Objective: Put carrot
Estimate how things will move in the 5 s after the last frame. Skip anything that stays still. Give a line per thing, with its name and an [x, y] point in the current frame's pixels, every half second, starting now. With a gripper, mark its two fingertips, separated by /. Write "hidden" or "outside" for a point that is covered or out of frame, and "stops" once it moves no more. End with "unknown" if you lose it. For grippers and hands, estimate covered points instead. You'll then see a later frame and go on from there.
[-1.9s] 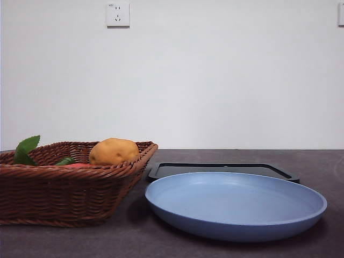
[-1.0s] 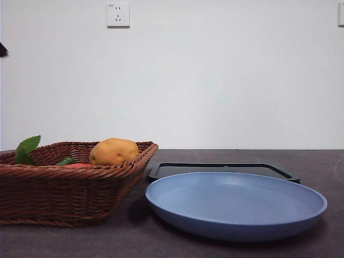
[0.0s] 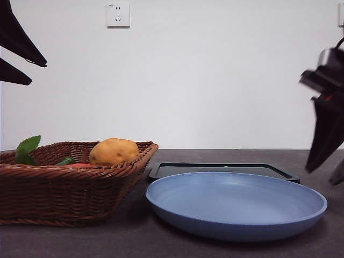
blue plate: [236, 206] [239, 204] [259, 144] [276, 94] [275, 96] [258, 125] [244, 142] [241, 141] [236, 146] [226, 158] [219, 166]
carrot with green leaves: [66, 171] [66, 171] [66, 171] [65, 172] [62, 165] [124, 46] [187, 92] [209, 121] [233, 135] [226, 149] [222, 159]
left gripper: [46, 64]/[31, 82] [46, 65]/[31, 83] [70, 91]/[51, 103] [93, 140]/[72, 143] [90, 171]/[72, 169] [141, 42]/[120, 40] [213, 87]/[192, 87] [230, 113]/[208, 116] [191, 39]/[171, 53] outside outside
right gripper: [308, 171]/[332, 183] [301, 201]/[306, 206] [326, 142]/[332, 148] outside outside [318, 137]/[323, 142] [310, 140]/[315, 145] [307, 141]/[312, 146] [295, 144]/[301, 148] [273, 154]/[282, 158] [260, 150]/[273, 156]

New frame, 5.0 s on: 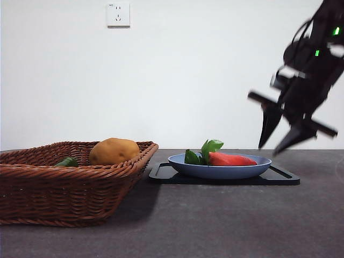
right gripper: [260, 148]/[274, 155] [300, 33]/[303, 32] [308, 7]/[310, 8] [321, 22]/[324, 24] [321, 23]/[324, 25] [321, 23]/[324, 25] [321, 23]/[324, 25] [321, 23]/[324, 25] [321, 23]/[324, 25] [325, 21]/[327, 23] outside

